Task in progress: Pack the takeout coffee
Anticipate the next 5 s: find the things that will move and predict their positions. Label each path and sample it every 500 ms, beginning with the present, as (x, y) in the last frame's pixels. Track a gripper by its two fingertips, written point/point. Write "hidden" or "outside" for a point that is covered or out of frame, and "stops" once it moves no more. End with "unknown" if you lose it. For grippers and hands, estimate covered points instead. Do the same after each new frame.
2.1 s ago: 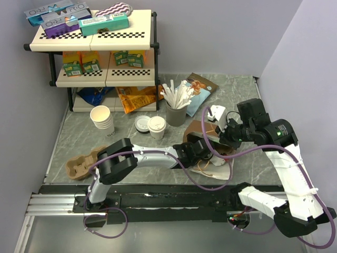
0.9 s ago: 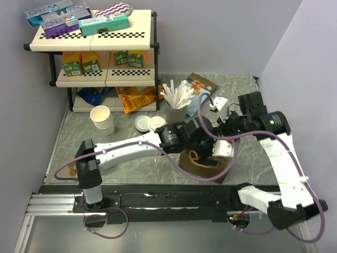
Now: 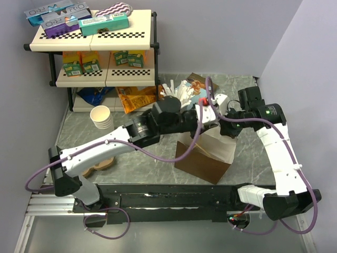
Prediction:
brown paper bag: (206, 152) (205, 151) (204, 151) (208, 137) (209, 144) (208, 148) stops
robot's left gripper: (217, 121)/(218, 125) (194, 119)/(189, 144) (196, 145)/(194, 152) (202, 135)/(202, 135) (203, 133)/(203, 133) (191, 135)/(186, 160) (161, 100)/(167, 123) (148, 108)/(157, 124) (158, 109)/(165, 125) (156, 113)/(162, 129) (155, 117)/(161, 131)
robot's right gripper: (221, 133)/(221, 133) (221, 133)/(221, 133) (219, 133)/(219, 133) (224, 112)/(224, 112) (224, 114)/(224, 114) (215, 135)/(226, 119) (217, 134)/(230, 117) (218, 128)/(233, 112) (219, 129)/(233, 113) stops

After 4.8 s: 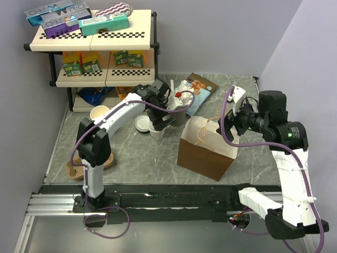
white and black spare lids: (143, 124) (143, 124) (143, 124) (142, 124) (136, 116) stops

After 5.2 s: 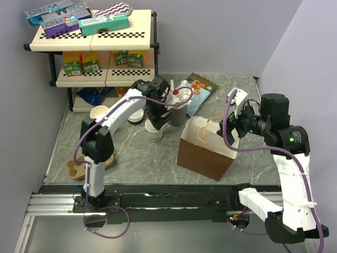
brown paper bag: (207, 148) (207, 148) (207, 148) (207, 148) (215, 137) (228, 136) (224, 141) (219, 147) (217, 150) (219, 149) (220, 150)
white lidded coffee cup: (154, 129) (155, 124) (159, 114) (163, 105) (170, 102) (188, 116) (201, 126) (201, 139) (203, 144) (206, 139) (207, 146)
brown pulp cup carrier: hidden hidden hidden hidden (215, 147) (231, 138) (226, 142) (220, 149) (219, 152) stops
robot's left gripper: (153, 118)/(159, 129) (145, 114)/(152, 129) (147, 99)/(154, 117) (150, 95)/(157, 113) (157, 92)/(163, 112) (174, 103)/(178, 122) (188, 111)/(191, 132) (189, 126)/(188, 147) (195, 133)/(195, 153) (197, 130)/(203, 146) (199, 137)/(199, 155)
robot's right gripper: (218, 131)/(231, 115) (217, 128)/(230, 113) (218, 131)/(225, 123) (222, 126)/(226, 121) (227, 117)/(227, 117) (233, 129)/(233, 129) (231, 133)/(231, 133) (228, 136)/(228, 136) (225, 135)/(225, 135) (226, 133)/(226, 133) (224, 132)/(224, 132)

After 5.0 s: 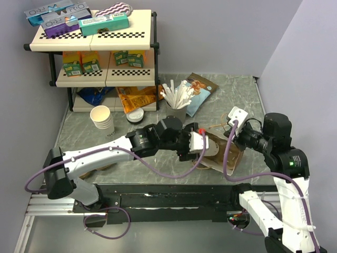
brown paper bag: (220, 150) (218, 151) (215, 150) (214, 150) (216, 150) (213, 149) (214, 149) (214, 147) (214, 144) (215, 143) (218, 141)
robot's left gripper: (198, 137)/(199, 155) (205, 138)/(200, 155) (205, 137)/(199, 153) (206, 134)/(200, 150) (205, 136)/(198, 151) (209, 135)/(202, 149) (208, 133)/(201, 147) (208, 133)/(202, 147) (208, 137)/(201, 151) (210, 134)/(204, 148) (210, 130)/(205, 144)
robot's right gripper: (224, 132)/(224, 132) (221, 135)/(221, 135) (220, 140)/(220, 140) (220, 140)/(220, 140) (220, 140)/(220, 140) (217, 139)/(217, 139) (219, 139)/(219, 139) (219, 139)/(219, 139) (218, 131)/(218, 131) (215, 131)/(215, 131) (214, 132)/(214, 132)

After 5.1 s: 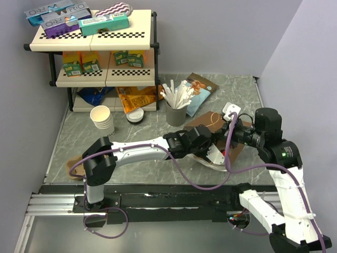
brown paper bag: (218, 141) (214, 145) (215, 145) (216, 145) (217, 144) (218, 146) (218, 149) (218, 154) (221, 155) (223, 151) (227, 149)
robot's left gripper: (210, 130)/(204, 144) (206, 134)/(200, 149) (206, 137)/(199, 151) (208, 135)/(202, 148) (210, 131)/(204, 145) (213, 131)/(208, 146) (211, 136)/(205, 150) (209, 141)/(203, 156) (213, 141)/(206, 156) (216, 138)/(210, 152) (220, 136)/(215, 150)
robot's right gripper: (214, 133)/(214, 133) (212, 134)/(212, 134) (214, 137)/(214, 137) (214, 136)/(214, 136) (215, 133)/(215, 133) (215, 132)/(215, 132) (209, 136)/(209, 136) (208, 143)/(208, 143) (211, 143)/(211, 143) (219, 138)/(219, 138) (224, 140)/(224, 140)

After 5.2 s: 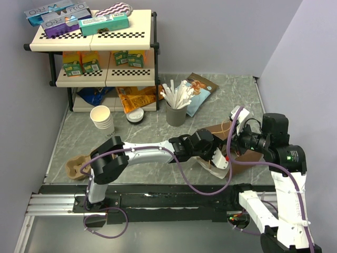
brown paper bag: (229, 149) (230, 149) (231, 149) (233, 148) (234, 147) (231, 151) (228, 151) (225, 149) (223, 146) (221, 143) (220, 141)
robot's left gripper: (220, 136)/(215, 150) (221, 135)/(216, 149) (223, 133)/(218, 146) (224, 130)/(220, 144) (220, 130)/(217, 145) (217, 135)/(213, 150) (213, 135)/(210, 150) (210, 134)/(206, 149) (210, 131)/(205, 146) (210, 130)/(204, 144) (206, 129)/(200, 144)
robot's right gripper: (223, 140)/(223, 140) (223, 141)/(223, 141) (222, 139)/(222, 139) (221, 137)/(221, 137) (218, 135)/(218, 135) (218, 139)/(218, 139) (216, 140)/(216, 140) (215, 138)/(215, 138) (215, 135)/(215, 135) (215, 132)/(215, 132) (219, 130)/(219, 130)

